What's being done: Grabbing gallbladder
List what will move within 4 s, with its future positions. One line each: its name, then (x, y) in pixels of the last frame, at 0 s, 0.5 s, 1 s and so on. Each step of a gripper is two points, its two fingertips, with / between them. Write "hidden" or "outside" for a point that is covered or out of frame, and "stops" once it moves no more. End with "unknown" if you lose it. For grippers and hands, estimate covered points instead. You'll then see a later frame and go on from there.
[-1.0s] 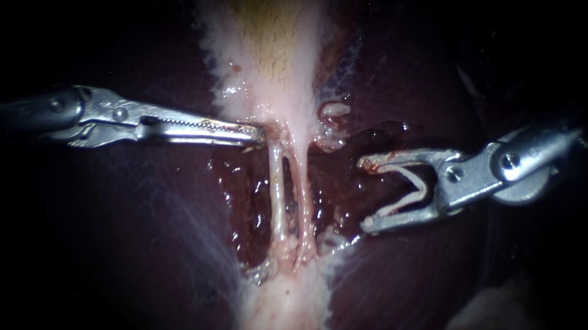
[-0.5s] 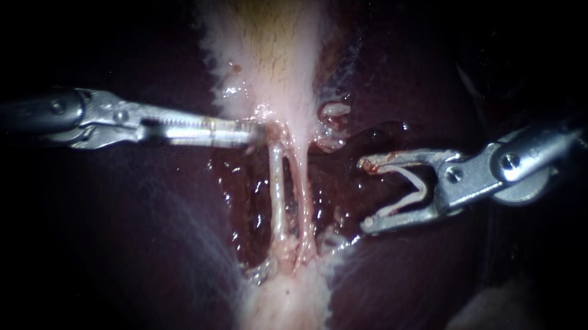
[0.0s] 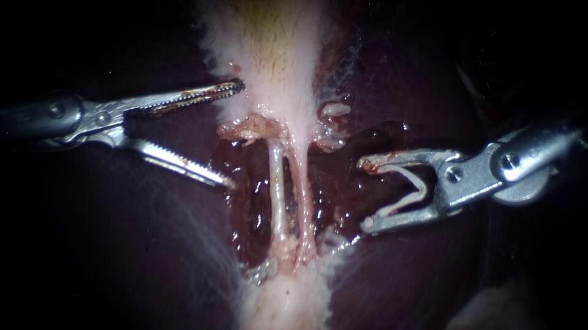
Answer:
gallbladder: (273, 62) (273, 62) (273, 62) (273, 62) (273, 62) (273, 62) (273, 62) (267, 60) (259, 52)
left gripper: (243, 85)/(234, 185) (248, 82)/(242, 175) (260, 99)/(254, 171) (261, 102)/(253, 165) (257, 103)/(250, 156) (252, 108)/(248, 139) (246, 114)/(245, 122) (234, 106)/(233, 115) (219, 90)/(218, 100)

